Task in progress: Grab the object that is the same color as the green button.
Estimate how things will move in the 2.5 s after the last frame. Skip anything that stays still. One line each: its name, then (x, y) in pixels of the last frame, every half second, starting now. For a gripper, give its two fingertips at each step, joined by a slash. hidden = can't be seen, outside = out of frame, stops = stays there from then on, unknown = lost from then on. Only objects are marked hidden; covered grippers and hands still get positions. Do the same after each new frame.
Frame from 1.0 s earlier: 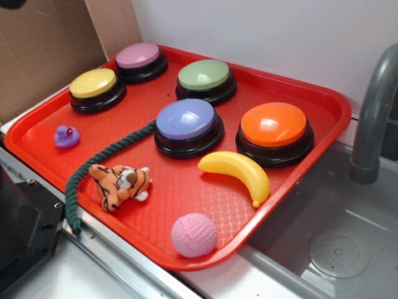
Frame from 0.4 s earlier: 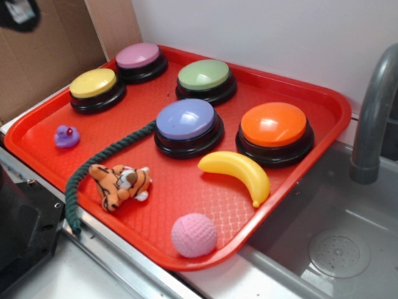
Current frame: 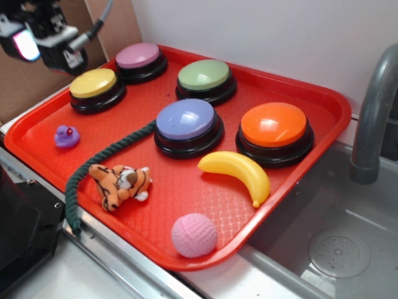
dark green rope: (97, 159) (97, 159) (97, 159) (97, 159) (99, 159) (98, 135)
robot's right gripper: (37, 60)/(76, 67) (64, 116)/(106, 124) (72, 149)/(114, 155) (90, 159)/(115, 162) (101, 161)/(114, 162) (100, 121)/(113, 124)

